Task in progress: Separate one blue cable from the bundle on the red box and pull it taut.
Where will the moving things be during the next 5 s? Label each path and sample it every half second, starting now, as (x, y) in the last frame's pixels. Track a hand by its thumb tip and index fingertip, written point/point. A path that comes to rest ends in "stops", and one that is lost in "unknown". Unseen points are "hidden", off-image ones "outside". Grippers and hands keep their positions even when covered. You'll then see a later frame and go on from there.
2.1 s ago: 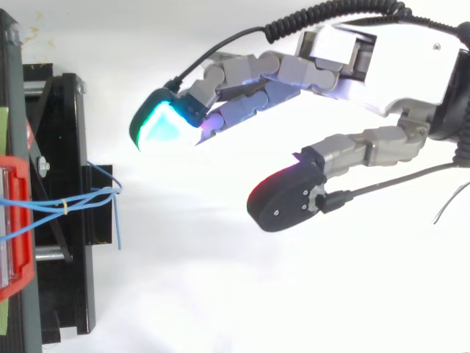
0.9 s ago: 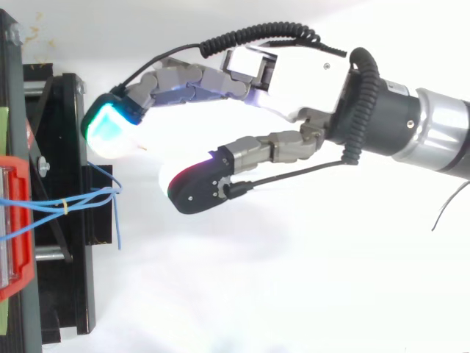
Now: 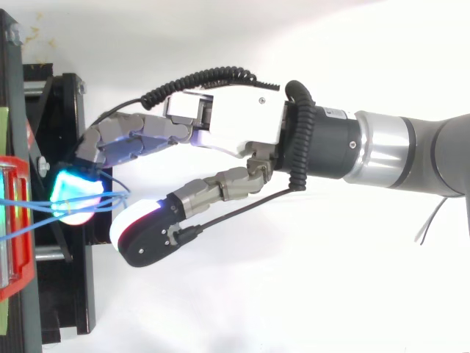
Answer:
blue cable with yellow tag: (68, 201) (86, 202) (94, 199) (83, 186) (88, 187) (86, 186) (88, 190) (77, 189) (70, 185) (75, 179) (88, 168)
plain blue cable: (75, 206) (78, 218) (82, 221) (79, 218) (76, 222) (76, 218) (76, 219) (70, 220) (70, 220) (74, 215) (75, 215)
plain blue cable: (81, 210) (86, 221) (90, 224) (85, 220) (84, 226) (84, 221) (85, 222) (78, 224) (77, 222) (84, 218) (86, 217)
robot hand with glowing fingertips: (117, 244)/(73, 219) (115, 249)/(95, 237) (123, 254)/(97, 237) (106, 252)/(87, 233) (102, 255)/(83, 238) (98, 237)/(88, 235) (109, 245)/(94, 237) (92, 239)/(83, 237) (91, 240)/(81, 235) (97, 237)/(91, 226) (83, 224)/(89, 218)

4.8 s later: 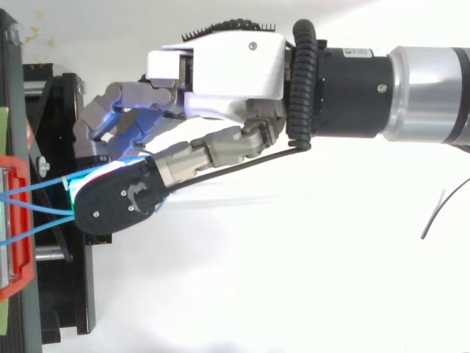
blue cable with yellow tag: (79, 174) (100, 157) (93, 157) (90, 161) (93, 159) (93, 171) (88, 171) (89, 163) (89, 156) (90, 149) (86, 142)
plain blue cable: (73, 213) (76, 218) (81, 219) (79, 213) (60, 191) (78, 201) (66, 190) stops
plain blue cable: (85, 215) (88, 218) (100, 220) (92, 220) (59, 225) (97, 224) (88, 213) stops
robot hand with glowing fingertips: (78, 215)/(88, 216) (90, 238)/(91, 221) (116, 246)/(100, 216) (119, 230)/(110, 213) (132, 231)/(117, 209) (119, 190)/(128, 203) (115, 185)/(119, 200) (113, 174)/(120, 189) (112, 163)/(121, 178) (110, 152)/(122, 168) (105, 142)/(116, 160)

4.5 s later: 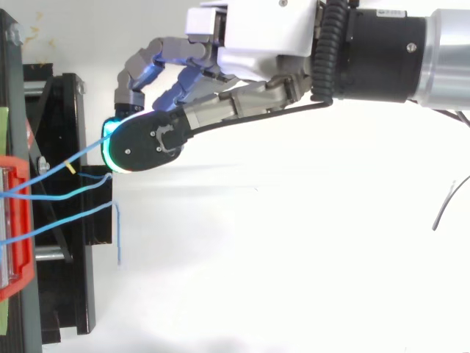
blue cable with yellow tag: (90, 149) (86, 142) (82, 136) (80, 132) (89, 125) (114, 115) (126, 111) (90, 131) (93, 143) (96, 155) (94, 191)
plain blue cable: (65, 193) (66, 192) (68, 192) (68, 191) (68, 189) (68, 184) (69, 180) (68, 179) (70, 183) (72, 186) (72, 189)
plain blue cable: (87, 213) (87, 213) (87, 213) (88, 214) (89, 216) (88, 217) (87, 218) (87, 222) (87, 212) (87, 201) (78, 196)
robot hand with glowing fingertips: (110, 152)/(122, 168) (105, 142)/(116, 160) (99, 133)/(110, 152) (92, 132)/(103, 149) (86, 130)/(100, 146) (84, 122)/(105, 141) (86, 117)/(110, 137) (103, 131)/(119, 140) (122, 140)/(139, 148) (140, 148)/(159, 156) (158, 177)/(176, 183)

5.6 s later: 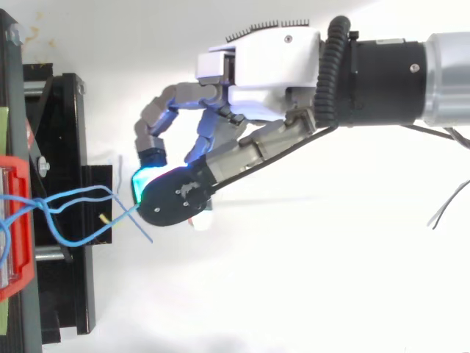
blue cable with yellow tag: (76, 238) (71, 240) (80, 233) (93, 224) stops
robot hand with glowing fingertips: (141, 210)/(154, 218) (139, 217)/(141, 228) (153, 221)/(149, 234) (169, 224)/(164, 236) stops

